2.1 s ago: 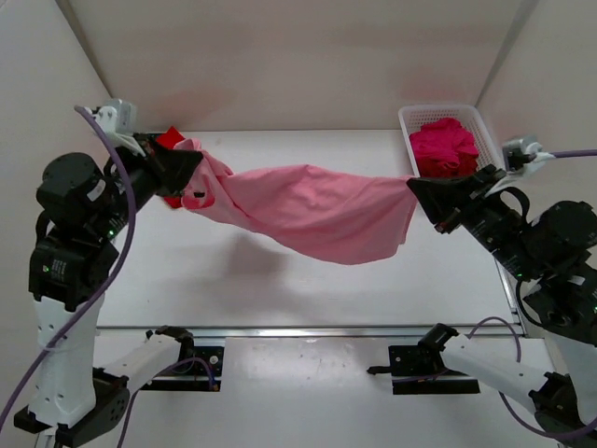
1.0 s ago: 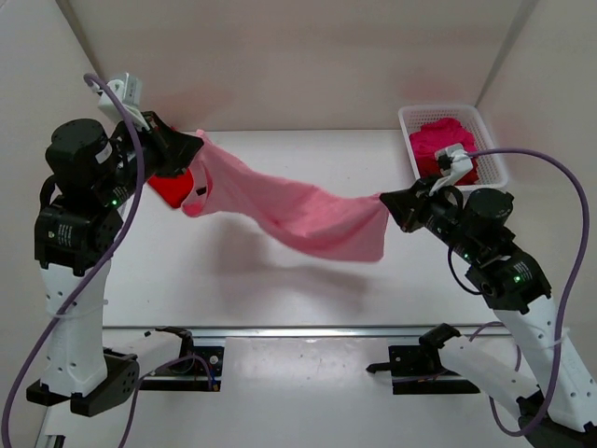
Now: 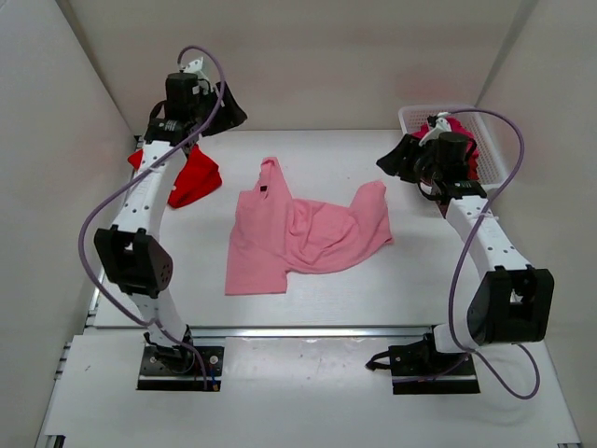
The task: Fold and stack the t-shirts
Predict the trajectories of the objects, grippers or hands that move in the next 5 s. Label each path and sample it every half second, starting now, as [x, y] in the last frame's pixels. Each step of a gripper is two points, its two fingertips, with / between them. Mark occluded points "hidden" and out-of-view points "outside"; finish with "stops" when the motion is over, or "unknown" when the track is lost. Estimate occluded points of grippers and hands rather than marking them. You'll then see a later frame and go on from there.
robot's left gripper: [227, 123]/[249, 115] [224, 250]/[226, 249] [222, 286]/[230, 282] [232, 283]/[234, 281] [234, 267]/[234, 267] [233, 266]/[234, 266] [234, 267]/[234, 267] [235, 267]/[236, 267] [235, 267]/[236, 266] [236, 267]/[236, 266] [236, 261]/[236, 261]
robot's right gripper: [379, 164]/[390, 167] [363, 230]/[363, 230] [372, 255]/[372, 255] [374, 256]/[374, 256] [391, 261]/[395, 264] [391, 237]/[393, 239] [386, 231]/[388, 233] [386, 234]/[389, 236] [384, 235]/[387, 237] [382, 238]/[385, 241] [388, 229]/[388, 229]

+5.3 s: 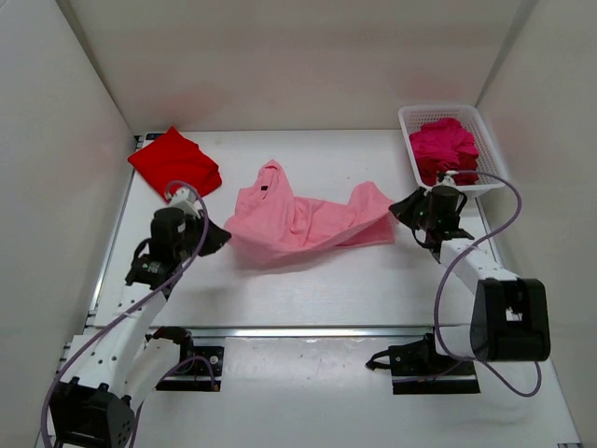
pink t-shirt: [304, 218] [246, 199] [212, 225] [204, 250] [204, 251] [204, 251] [209, 252] [215, 253] [254, 240] [297, 228] [298, 227]
robot's left gripper: [230, 230]/[230, 230] [192, 122]/[193, 122] [205, 135]/[206, 135] [195, 184]/[196, 183] [203, 195]/[204, 195] [204, 195]/[205, 195] [205, 195]/[206, 195] [205, 195]/[206, 195] [208, 181]/[208, 181] [201, 127]/[201, 127] [209, 164]/[210, 164]
robot's right gripper: [390, 208]/[390, 208] [410, 132]/[410, 132] [365, 173]/[365, 173] [296, 255]/[298, 254] [249, 260]/[254, 260] [241, 261]/[245, 262] [236, 263]/[239, 264] [244, 263]/[244, 263] [311, 208]/[311, 208] [389, 163]/[389, 163] [370, 166]/[370, 166]

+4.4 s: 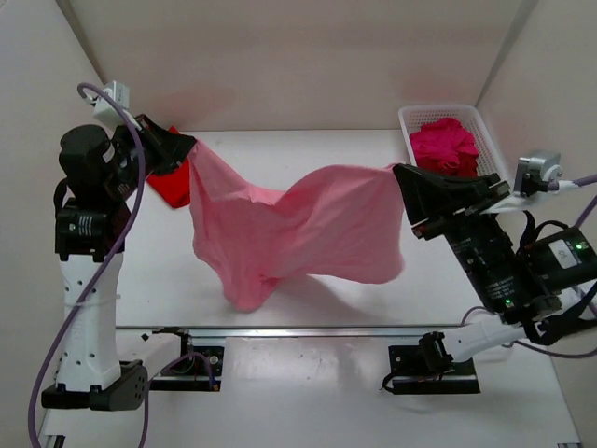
pink t-shirt: [296, 227] [301, 240] [275, 134] [275, 148] [287, 206] [298, 219] [296, 191] [294, 162] [298, 175] [303, 203] [306, 216]
robot's left gripper: [198, 128]/[198, 128] [209, 161]/[209, 161] [203, 64]/[203, 63] [191, 108]/[191, 108] [218, 238]/[218, 237] [207, 224]/[207, 224] [166, 86]/[166, 86] [204, 103]/[205, 103] [197, 103]/[198, 103] [212, 235]/[212, 234] [214, 262]/[215, 262]
robot's right gripper: [388, 166]/[388, 166] [375, 154]/[375, 154] [374, 66]/[374, 66] [389, 77]/[389, 77] [400, 237]/[400, 237] [411, 221]/[411, 221] [444, 116]/[444, 116] [400, 106]/[400, 106] [424, 98]/[424, 98] [403, 235]/[403, 235] [411, 256]/[411, 256]

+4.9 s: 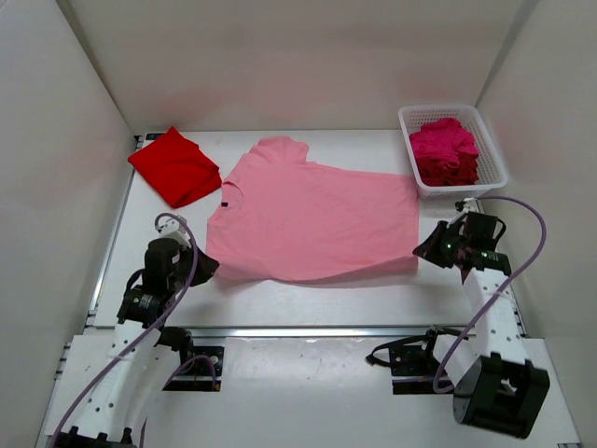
pink t-shirt: [306, 217] [308, 213] [310, 210] [311, 208] [312, 207] [312, 207] [312, 207] [312, 207] [309, 210] [304, 224] [301, 229]
robot's left gripper: [217, 259]/[218, 259] [216, 246]/[216, 246] [228, 209]/[229, 209] [240, 190]/[241, 190] [243, 185]/[259, 182] [210, 209]/[221, 204] [212, 249]/[224, 239] [219, 238]/[223, 234] [211, 248]/[211, 248] [191, 277]/[211, 260] [238, 268]/[238, 268]
robot's right gripper: [413, 252]/[413, 252] [411, 262]/[411, 262] [410, 255]/[410, 255] [413, 247]/[413, 247] [415, 248]/[415, 248] [398, 240]/[398, 240] [377, 262]/[380, 263] [394, 262]/[400, 269] [401, 267]/[401, 267] [398, 279]/[401, 281] [392, 264]/[392, 264]

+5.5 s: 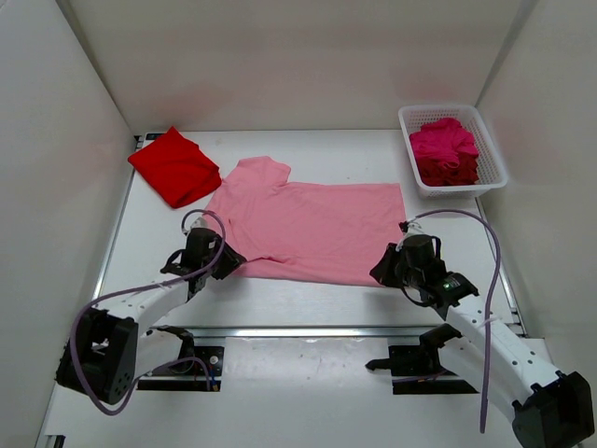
pink t-shirt: [301, 229] [301, 229] [301, 229] [301, 229] [301, 229] [301, 229] [301, 229] [301, 229] [301, 230] [299, 239] [298, 243]
robot's left gripper: [238, 265]/[245, 259] [241, 263]/[246, 258] [243, 259]/[247, 255] [246, 257]/[247, 257] [259, 226]/[260, 225] [274, 229]/[275, 228] [267, 228]/[281, 222] [228, 253]/[237, 248] [227, 265]/[234, 259] [225, 287]/[236, 279] [239, 203]/[239, 203]
robot's right gripper: [371, 274]/[371, 274] [372, 274]/[372, 274] [371, 275]/[371, 275] [374, 273]/[374, 273] [375, 272]/[375, 272] [375, 272]/[375, 272] [374, 272]/[374, 272] [357, 283]/[357, 283] [363, 282]/[363, 282] [366, 298]/[366, 298] [369, 260]/[369, 260]

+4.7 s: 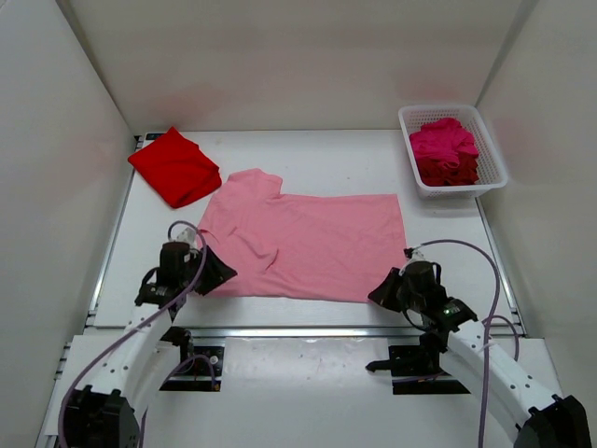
robot's left gripper: [225, 277]/[236, 269] [248, 165]/[248, 165] [241, 165]/[256, 160] [238, 180]/[239, 180] [223, 165]/[242, 156] [237, 168]/[250, 163] [233, 187]/[237, 186] [245, 176]/[250, 174] [231, 181]/[247, 174] [226, 196]/[235, 190] [245, 196]/[249, 193]
robot's right gripper: [370, 297]/[370, 297] [358, 265]/[358, 265] [356, 264]/[356, 264] [353, 261]/[353, 261] [349, 264]/[349, 264] [350, 263]/[350, 263] [351, 262]/[351, 262] [346, 266]/[346, 266] [348, 266]/[348, 266] [347, 270]/[347, 270] [345, 272]/[345, 272]

